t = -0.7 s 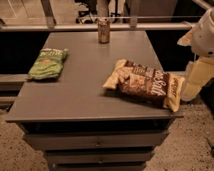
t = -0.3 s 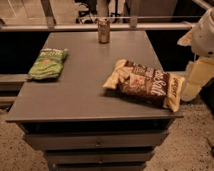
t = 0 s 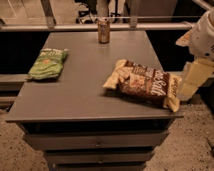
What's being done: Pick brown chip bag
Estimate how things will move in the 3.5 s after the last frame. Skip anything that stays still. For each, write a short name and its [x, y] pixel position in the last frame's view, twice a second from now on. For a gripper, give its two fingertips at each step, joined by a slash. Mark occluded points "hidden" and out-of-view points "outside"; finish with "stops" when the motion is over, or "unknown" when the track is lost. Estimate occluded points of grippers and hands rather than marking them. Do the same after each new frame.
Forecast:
brown chip bag: [145, 84] [145, 84] [145, 84] [145, 84] [143, 83] [140, 79] [133, 62] [128, 47]
robot gripper: [182, 99]/[177, 43] [170, 96]/[169, 49] [162, 98]/[164, 57] [157, 98]/[160, 66] [152, 92]/[155, 75] [150, 86]/[153, 73] [144, 68]/[148, 56] [140, 54]/[144, 42]

